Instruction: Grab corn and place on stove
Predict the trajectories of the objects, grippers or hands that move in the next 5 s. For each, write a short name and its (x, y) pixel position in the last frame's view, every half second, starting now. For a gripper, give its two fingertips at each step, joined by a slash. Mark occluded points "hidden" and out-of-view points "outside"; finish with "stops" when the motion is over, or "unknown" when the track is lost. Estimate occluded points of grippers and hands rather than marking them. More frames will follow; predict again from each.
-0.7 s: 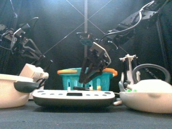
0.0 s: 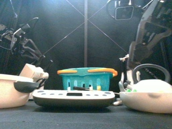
yellow toy corn: hidden hidden (162, 94) (149, 94) (116, 86) (79, 75) (73, 75) (74, 76) (74, 79) (72, 83) (70, 83)
cream frying pan: (152, 102) (152, 102) (152, 102) (147, 101) (145, 101) stops
left gripper: (41, 60)/(44, 57) (41, 60)/(44, 57) (41, 60)/(44, 57) (41, 61)/(44, 58) (41, 61)/(43, 58) (41, 61)/(43, 58) (39, 62)/(42, 59) (37, 63)/(39, 59) (35, 64)/(36, 59) (34, 63)/(35, 58) (34, 63)/(35, 58)
right gripper: (129, 75)/(133, 77) (154, 88)/(161, 90) (162, 93)/(171, 96) (154, 94)/(164, 98) (121, 87)/(131, 89) (82, 79)/(91, 77) (71, 77)/(84, 76) (68, 76)/(83, 77) (67, 79)/(82, 82) (64, 82)/(83, 85) (58, 70)/(78, 75)

